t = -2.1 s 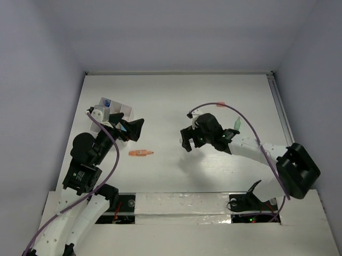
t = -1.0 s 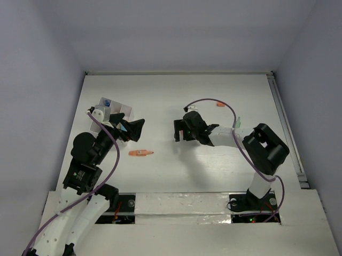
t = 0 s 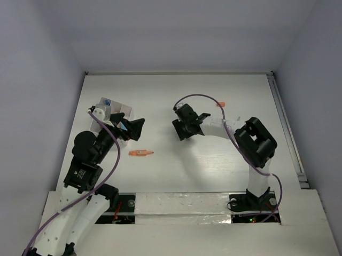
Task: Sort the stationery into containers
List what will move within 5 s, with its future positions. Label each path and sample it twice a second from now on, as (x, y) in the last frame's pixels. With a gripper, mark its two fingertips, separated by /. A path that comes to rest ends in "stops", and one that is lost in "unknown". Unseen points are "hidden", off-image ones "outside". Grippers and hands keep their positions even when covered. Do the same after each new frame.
grey highlighter with orange tip: hidden hidden (186, 130) (176, 120) (171, 120) (170, 122) (167, 121) (169, 125) stops
robot's left gripper: (125, 112)/(144, 117) (133, 114)/(150, 119) (153, 130)/(160, 132) (167, 134)/(174, 135) (170, 128)/(174, 129) (173, 128)/(173, 128) (170, 126)/(171, 126) (172, 131)/(173, 132) stops
robot's right gripper: (181, 136)/(189, 132) (182, 133)/(185, 132) (184, 118)/(188, 118) (173, 115)/(176, 115) (169, 117)/(172, 116) (167, 119)/(171, 118) (197, 98)/(211, 101) (215, 104)/(227, 111) (214, 99)/(225, 106) (216, 100)/(224, 104) (218, 99)/(224, 101)

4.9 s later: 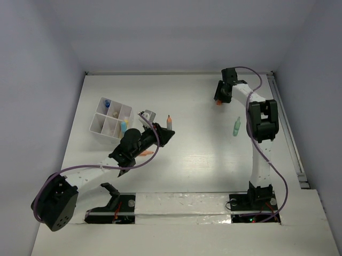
grey highlighter with orange tip: (169, 125) (170, 125) (170, 125) (170, 125) (169, 125) (168, 125) (168, 127) (169, 132) (171, 134) (172, 134) (170, 128)
small orange cap: (219, 102) (201, 104) (183, 106) (173, 109) (169, 111) (168, 114) (168, 117) (169, 123) (171, 126) (173, 126) (171, 116)
robot's left gripper: (172, 131)/(173, 131) (172, 130)/(173, 131) (173, 131)/(174, 132) (172, 131)/(173, 131) (171, 132)/(172, 132) (170, 132)/(171, 132) (169, 133)/(170, 133) (169, 139)/(170, 140) (172, 140)/(173, 141) (172, 140)/(173, 140) (159, 124)/(170, 127)
robot's right gripper: (217, 99)/(224, 101) (219, 101)/(222, 102) (182, 97)/(185, 98) (169, 104)/(172, 104) (167, 107)/(170, 106) (166, 112)/(169, 111) (166, 116)/(169, 115) (166, 124)/(170, 124) (169, 126)/(172, 126) (170, 127)/(173, 127) (170, 119)/(174, 119)

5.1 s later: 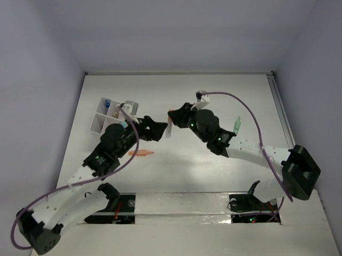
grey highlighter with orange tip: (169, 127) (136, 124) (127, 127) (118, 129) stops
small orange cap: (171, 114) (134, 111) (125, 117) (117, 122) stops
translucent orange highlighter: (141, 153) (141, 153) (141, 153) (141, 153) (141, 153) (141, 153) (140, 152) (137, 152) (135, 154) (133, 155) hidden
robot's left gripper: (153, 120)/(165, 123) (112, 109)/(131, 113) (110, 112)/(131, 116) (109, 112)/(131, 115) (112, 110)/(133, 114) (115, 110)/(136, 114) (115, 110)/(136, 114) (115, 110)/(136, 113) (115, 109)/(136, 113) stops
robot's right gripper: (170, 111)/(174, 111) (133, 110)/(136, 109) (114, 115)/(117, 113) (114, 122)/(120, 118) (130, 122)/(130, 122) (144, 161)/(152, 156) (138, 156)/(148, 151) (137, 147)/(150, 141) (132, 161)/(147, 152) (132, 153)/(146, 146) (145, 151)/(155, 147)

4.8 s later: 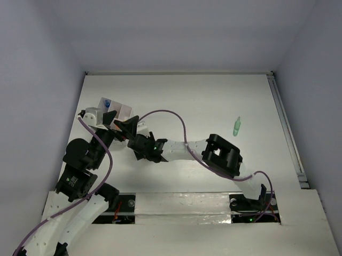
translucent orange highlighter: hidden hidden hidden (168, 140) (173, 133) (174, 127) (172, 131) stops
robot's left gripper: (118, 110)/(138, 114) (119, 109)/(139, 114) (131, 112)/(149, 114) (152, 130)/(164, 130) (156, 133)/(164, 135) (165, 131)/(171, 137) (169, 131)/(173, 134) stops
robot's right gripper: (140, 150)/(151, 146) (148, 151)/(154, 149) (164, 155)/(168, 154) (171, 149)/(175, 147) (183, 136)/(187, 134) (179, 134)/(183, 132) (180, 138)/(183, 136) (180, 137)/(183, 135) (180, 135)/(184, 133) (180, 135)/(183, 133) (183, 128)/(186, 126)

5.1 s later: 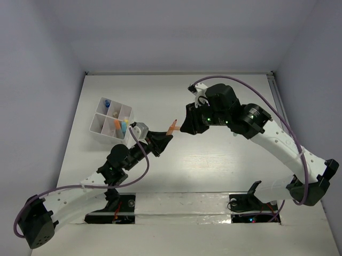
translucent orange highlighter: (172, 129) (173, 130) (173, 131) (175, 133) (177, 134) (177, 138) (177, 142) stops
robot's left gripper: (170, 133)/(171, 134) (170, 136)/(171, 137) (169, 139)/(169, 140) (170, 143)/(170, 144) (173, 143)/(174, 144) (174, 143)/(175, 144) (174, 146)/(175, 147) (177, 148)/(178, 149) (177, 147)/(178, 148) (178, 147)/(179, 148) (175, 145)/(176, 146)
robot's right gripper: (183, 127)/(186, 125) (180, 117)/(184, 115) (181, 116)/(183, 115) (180, 118)/(181, 117) (182, 120)/(183, 119) (181, 122)/(182, 121) (180, 135)/(180, 134) (172, 137)/(173, 136) stops

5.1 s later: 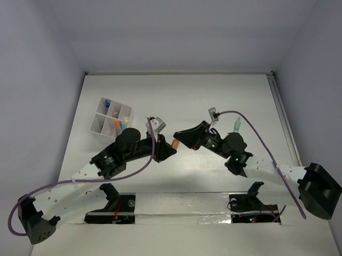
translucent orange highlighter: (175, 143) (169, 132) (160, 116) (133, 101) (127, 105) (127, 113) (127, 116) (127, 116) (127, 116) (127, 116) hidden
translucent green highlighter: (237, 127) (237, 127) (237, 127) (237, 127) (237, 127) (237, 127) (237, 127) (237, 127) (237, 127) (231, 121) (222, 113)
robot's left gripper: (174, 146)/(175, 147) (166, 132)/(169, 133) (129, 115)/(146, 122) (118, 118)/(138, 122) (115, 117)/(135, 120) (115, 116)/(134, 120) (123, 116)/(141, 123) (129, 117)/(147, 125) (129, 117)/(147, 125) (139, 117)/(155, 124) (167, 134)/(179, 138)
robot's right gripper: (173, 138)/(174, 137) (168, 125)/(169, 125) (157, 107)/(158, 107) (131, 91)/(133, 91) (124, 95)/(126, 95) (123, 103)/(132, 102) (193, 93)/(201, 95) (231, 124)/(243, 130) (232, 132)/(240, 135) (232, 131)/(236, 132) (216, 126)/(218, 127)

